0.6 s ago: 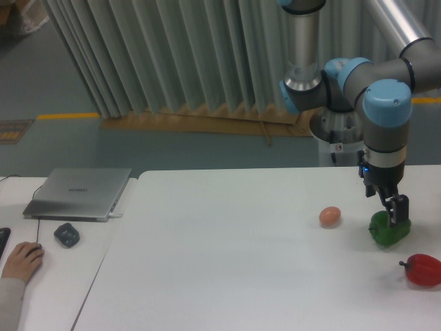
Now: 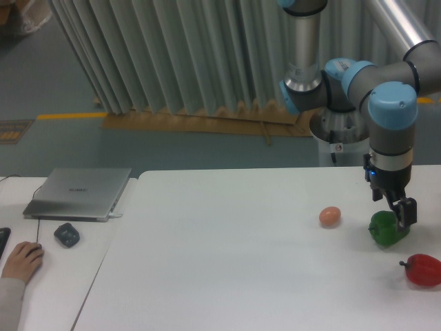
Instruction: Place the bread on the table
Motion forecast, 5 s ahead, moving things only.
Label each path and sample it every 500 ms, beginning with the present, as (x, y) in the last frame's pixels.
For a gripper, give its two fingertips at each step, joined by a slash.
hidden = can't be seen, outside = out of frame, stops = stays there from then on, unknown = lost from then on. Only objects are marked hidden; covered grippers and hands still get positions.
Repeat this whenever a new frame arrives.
gripper: (399, 227)/(377, 200) (419, 230)/(394, 203) (435, 235)/(408, 207) outside outside outside outside outside outside outside outside

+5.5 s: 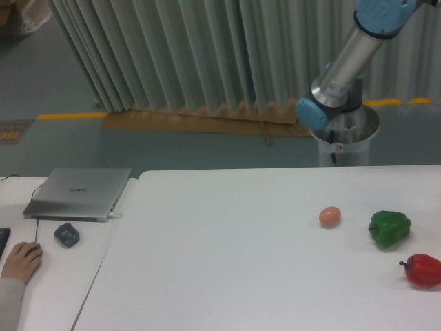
triangular slice of bread: hidden hidden hidden hidden hidden (430, 200) (395, 227) (373, 245) (370, 264) (372, 268) (366, 258)
gripper: outside outside outside outside outside outside (404, 217)/(396, 210) (377, 230)/(369, 223) (383, 252)/(375, 245) (386, 259)/(373, 246) (393, 262)/(365, 235)

